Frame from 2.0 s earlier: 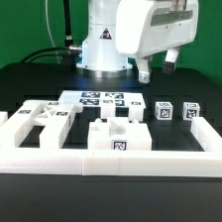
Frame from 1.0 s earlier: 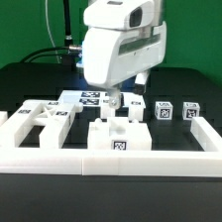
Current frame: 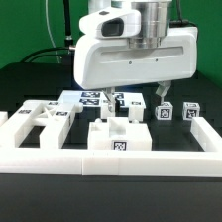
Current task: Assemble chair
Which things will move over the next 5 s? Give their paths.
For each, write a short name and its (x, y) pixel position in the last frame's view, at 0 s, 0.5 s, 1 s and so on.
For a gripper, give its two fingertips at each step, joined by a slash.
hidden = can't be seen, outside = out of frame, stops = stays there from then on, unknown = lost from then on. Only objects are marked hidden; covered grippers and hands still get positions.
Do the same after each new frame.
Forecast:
white chair seat: (119, 136) (119, 136) (119, 136) (119, 136) (115, 137) (124, 137) (149, 138) (165, 140) (169, 141) stops
gripper: (118, 111)/(152, 106) (119, 122)/(158, 119) (121, 136)/(159, 133) (128, 139)/(151, 138) (139, 138)/(141, 138) (147, 138)/(148, 138) (176, 140)/(178, 140) (190, 143)/(192, 143) (194, 141)/(196, 141) (171, 120)/(204, 117) (147, 100)/(184, 97)

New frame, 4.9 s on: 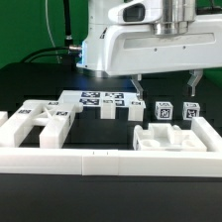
white chair leg: (136, 110) (136, 110) (136, 110) (136, 110) hidden hidden hidden hidden hidden hidden (144, 90)
gripper: (147, 101)/(185, 97) (139, 106)/(178, 103) (124, 102)/(159, 100) (118, 98)/(152, 98) (119, 97)/(152, 97) (120, 102)/(153, 101) (120, 108)/(152, 107) (124, 111)/(147, 110) (129, 109)/(143, 109) (134, 84)/(149, 83) (135, 87)/(151, 86)

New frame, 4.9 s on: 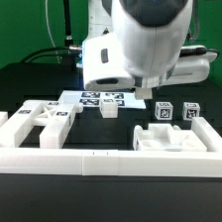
white chair leg: (143, 91) (148, 87) (153, 84) (159, 82) (168, 86) (182, 98) (190, 106) (194, 110) (199, 116) (200, 116) (200, 121)
gripper: (135, 87)/(150, 85) (139, 75)/(156, 73) (141, 72)/(159, 71) (146, 69)/(165, 67) (161, 68)/(180, 67) (178, 78)/(196, 77) (180, 88)/(199, 87) (188, 97)/(206, 96) (189, 98)/(207, 97) (190, 97)/(208, 96) (189, 104)/(207, 102)

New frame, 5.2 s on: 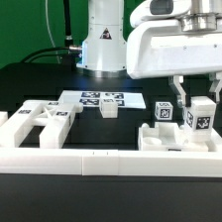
white chair seat: (172, 140) (174, 140) (176, 141) (176, 141) (176, 141) (176, 141) (176, 141) (177, 141) (180, 142) stops
white chair leg: (200, 123) (202, 124) (203, 125) (203, 125) (203, 125) (203, 125) (203, 125) (203, 125) (206, 126) stops
gripper: (189, 106)/(207, 104) (189, 108)/(217, 105) (182, 102)/outside (179, 99)/(220, 95) (181, 101)/(220, 96) (180, 109)/outside (181, 109)/(220, 104) (192, 108)/(210, 106) (197, 108)/(217, 109) (206, 107)/outside (206, 108)/(218, 112)

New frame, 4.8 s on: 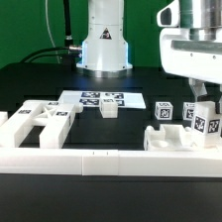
gripper: (206, 107)/(220, 111) (210, 108)/(220, 113) (200, 106)/outside (193, 108)/outside (188, 111)/outside (202, 114)/outside (206, 116)/outside (214, 117)/(215, 107) (218, 120)/(204, 109) (214, 118)/(204, 111) (211, 117)/(207, 112)

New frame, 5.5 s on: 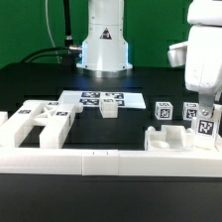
gripper: (206, 116)/(210, 112) (201, 115)/(214, 113) (199, 113)/(217, 113) (198, 113)/(218, 114) (201, 112)/(218, 116) (205, 112)/(219, 117) (200, 108)/outside (195, 111)/outside (191, 114)/outside (192, 116)/outside (201, 119)/outside

